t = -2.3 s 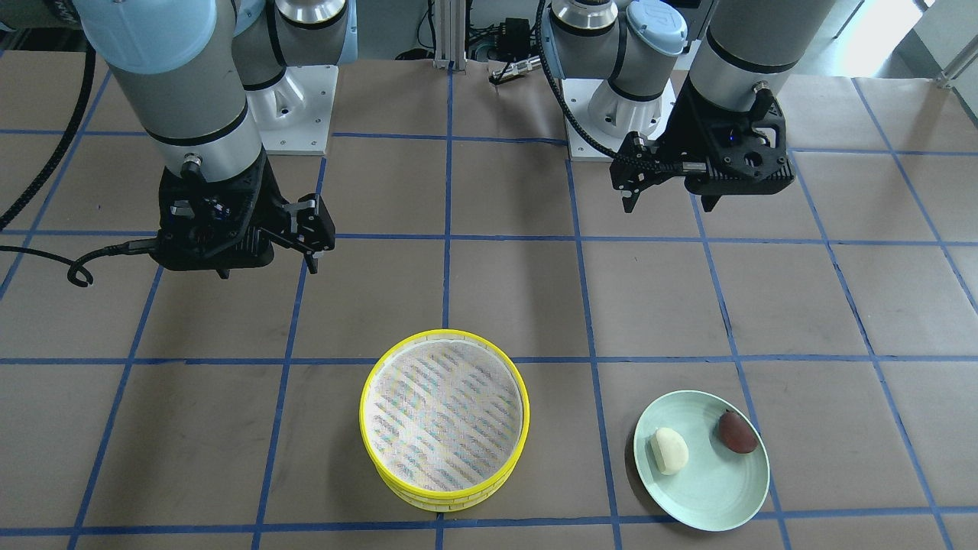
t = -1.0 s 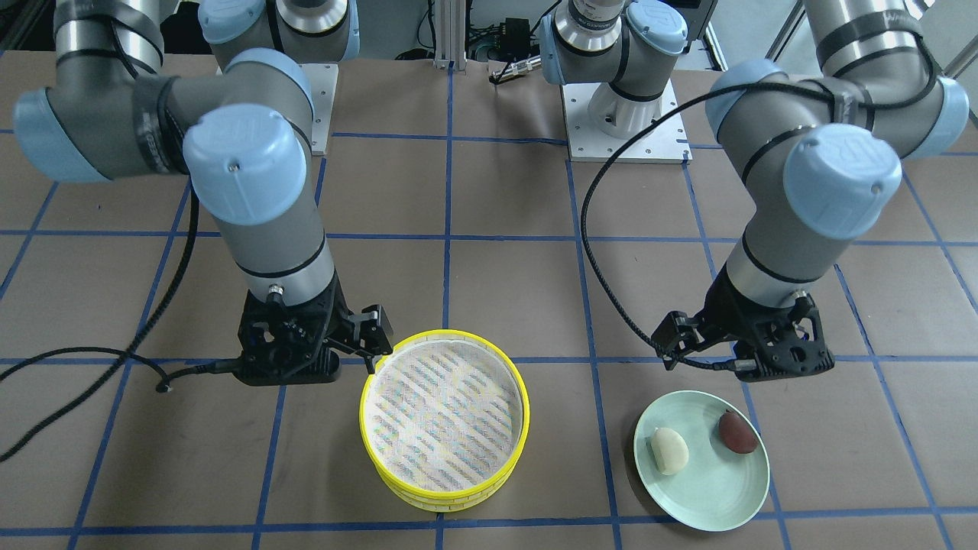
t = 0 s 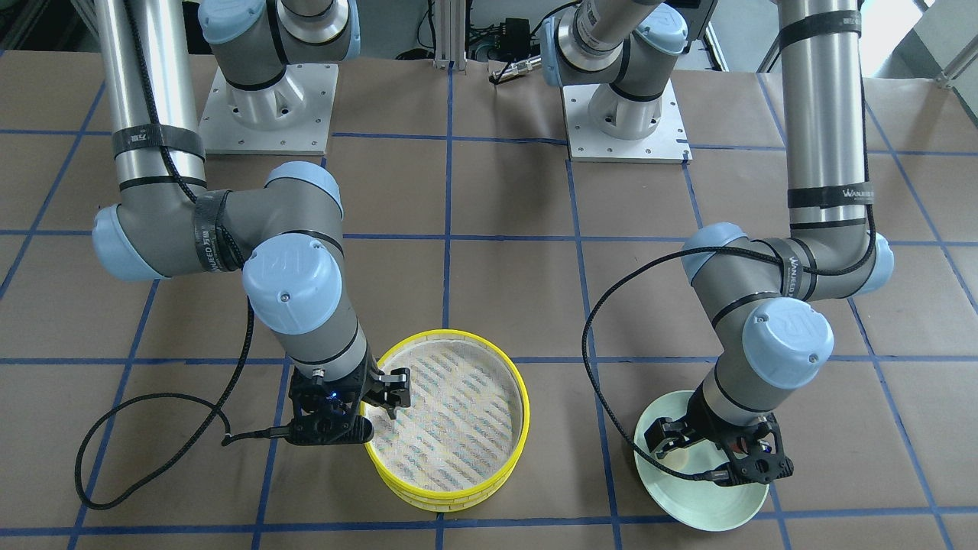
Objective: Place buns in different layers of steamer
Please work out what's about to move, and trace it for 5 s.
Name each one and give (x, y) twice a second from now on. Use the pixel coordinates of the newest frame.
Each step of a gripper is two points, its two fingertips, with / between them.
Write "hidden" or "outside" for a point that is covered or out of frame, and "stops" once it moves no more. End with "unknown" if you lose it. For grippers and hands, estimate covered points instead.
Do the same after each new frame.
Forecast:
yellow steamer layer with white liner: (445, 414) (446, 414) (438, 397) (361, 386) (265, 377) (170, 368) (151, 365) (148, 363) (187, 366) (252, 373) (330, 386)
white bun: (669, 449) (671, 453) (676, 455) (627, 442) (564, 426) (501, 409) (480, 415) (468, 425) (473, 428) (489, 425) (498, 423)
robot's left gripper: (715, 443)/(661, 452) (702, 448)/(650, 457) (685, 452)/(658, 457) (690, 449)/(677, 451) (621, 418)/(613, 420) (502, 401)/(495, 401) (450, 414)/(443, 413) (472, 408)/(424, 403) (486, 399)/(424, 392) (591, 395)/(525, 389) (747, 395)/(679, 395)
robot's right gripper: (399, 410)/(339, 413) (371, 410)/(363, 411) (360, 397)/(354, 397) (311, 386)/(305, 387) (163, 375)/(156, 376) (72, 371)/(64, 372) (59, 368)/(52, 369) (60, 366)/(53, 367) (61, 364)/(54, 365) (125, 362)/(118, 363) (271, 379)/(265, 379)

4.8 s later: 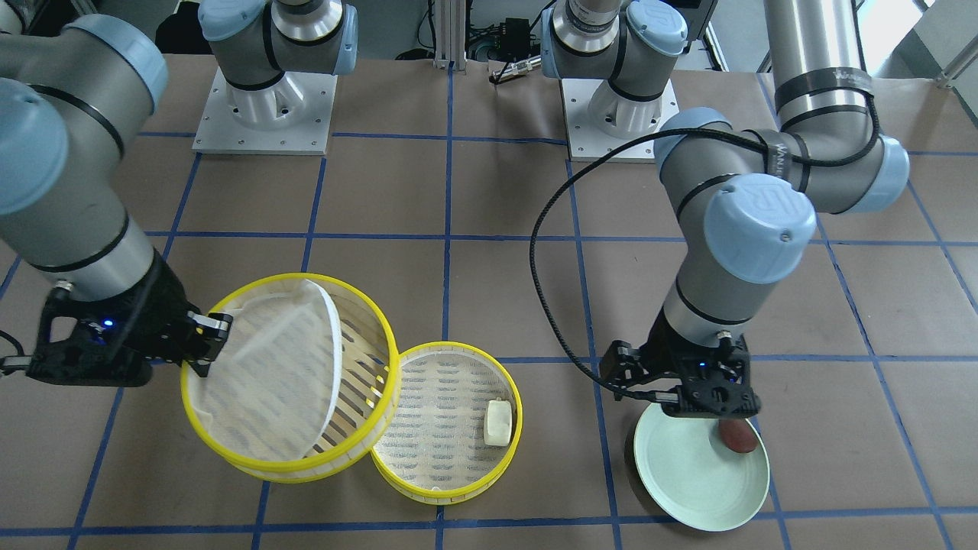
yellow steamer layer with white liner: (290, 377) (387, 398) (427, 406) (442, 411) stops
dark brown bun: (737, 432) (737, 432) (737, 432) (737, 433) (740, 435) (740, 435) (740, 436) (742, 436) (744, 437) (748, 428) (753, 417)
robot's left gripper: (686, 396)/(619, 395) (784, 392)/(717, 393) (773, 413)/(712, 416) (762, 424)/(705, 433) (753, 429)/(707, 437) (750, 429)/(714, 436) (748, 429)/(715, 437) (741, 431)/(721, 436) (742, 432)/(734, 434) (744, 425)/(737, 426) (752, 404)/(746, 406)
robot's right gripper: (208, 368)/(201, 368) (334, 388)/(327, 387) (370, 389)/(365, 387) stops

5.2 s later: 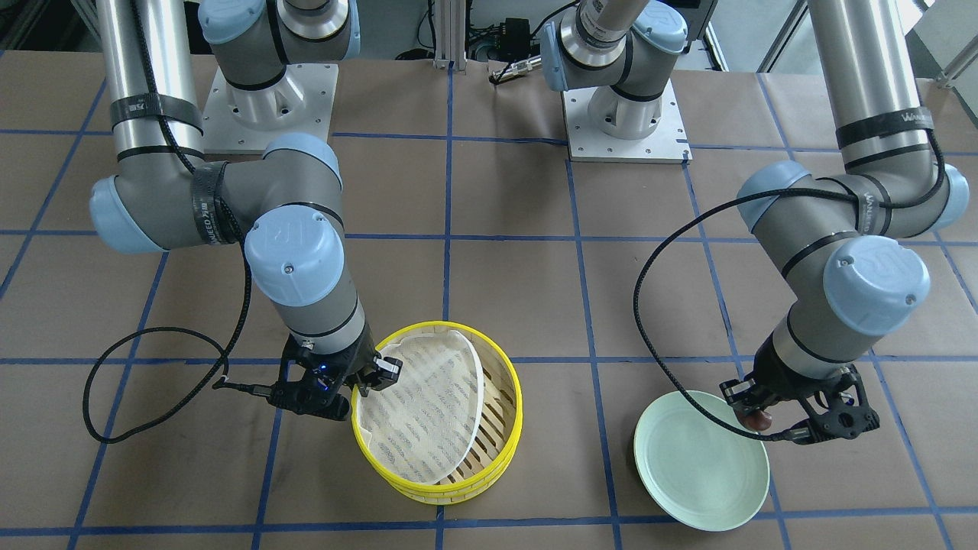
dark brown bun: (755, 414) (746, 400) (736, 386) (727, 373) (727, 372) (726, 371) (725, 371) (725, 371) (724, 371) (654, 374) (575, 378)
robot's left gripper: (757, 390)/(751, 391) (734, 370)/(727, 371) (727, 367)/(720, 368) (726, 366)/(719, 366) (725, 365)/(718, 366) (724, 365)/(717, 366) (724, 365)/(718, 366) (723, 365)/(716, 366) (723, 366)/(716, 366) (709, 368)/(702, 369) (611, 368)/(604, 369)
robot's right gripper: (368, 387)/(363, 386) (368, 388)/(362, 387) (367, 388)/(362, 387) (372, 386)/(367, 385) (372, 386)/(367, 385) (372, 385)/(367, 384) (373, 384)/(367, 383) (375, 384)/(365, 382) (378, 385)/(358, 381) (315, 332)/(284, 329) (233, 284)/(190, 284)

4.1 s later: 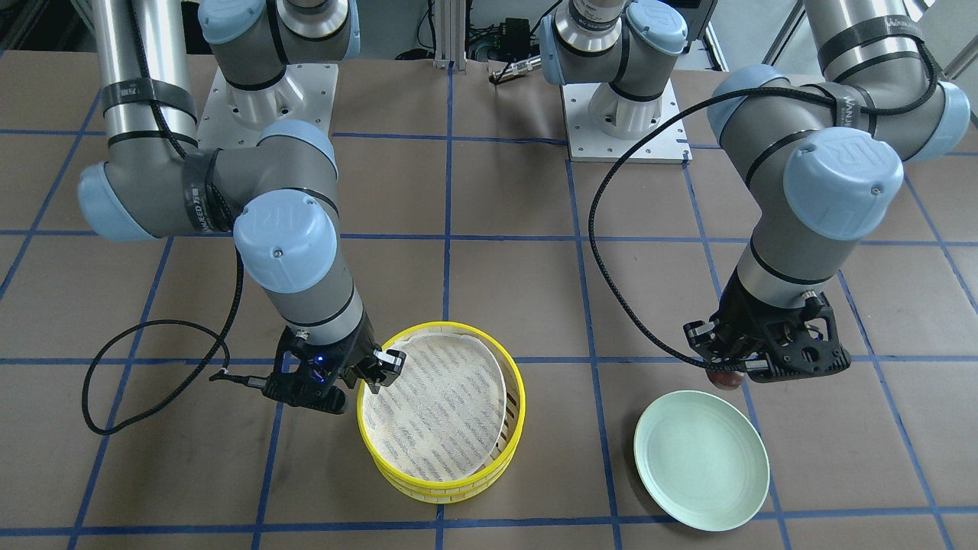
dark brown bun: (724, 371) (645, 375) (566, 378) (490, 383) (477, 394) (473, 393) (470, 391) (467, 390) stops
robot's left gripper: (723, 366)/(716, 367) (702, 367)/(695, 369) (597, 368)/(590, 369) (490, 378)/(483, 378) (481, 391)/(472, 390) (501, 396)/(467, 395) (525, 376)/(460, 378) (534, 375)/(469, 379) (594, 335)/(526, 344) (690, 256)/(624, 273) (721, 239)/(652, 253)
robot's right gripper: (377, 383)/(355, 379) (301, 324)/(269, 321) (231, 282)/(185, 282) (240, 280)/(159, 280) (240, 277)/(157, 278) (244, 279)/(162, 280) (245, 280)/(164, 281) (246, 280)/(165, 281) (246, 280)/(165, 281) (246, 279)/(165, 281) (250, 269)/(166, 271)

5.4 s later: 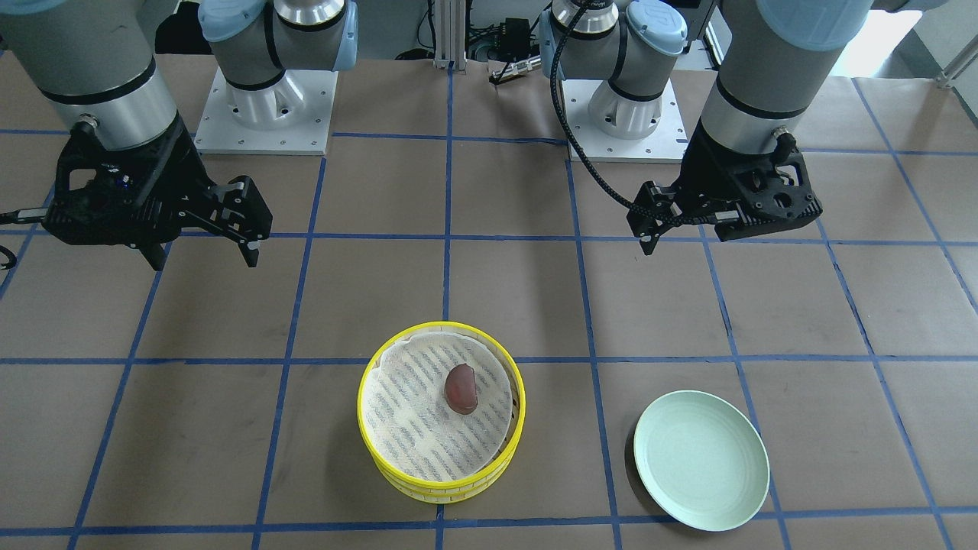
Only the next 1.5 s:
robot's left gripper: (715, 238)/(647, 250) (694, 229)/(627, 237) stops

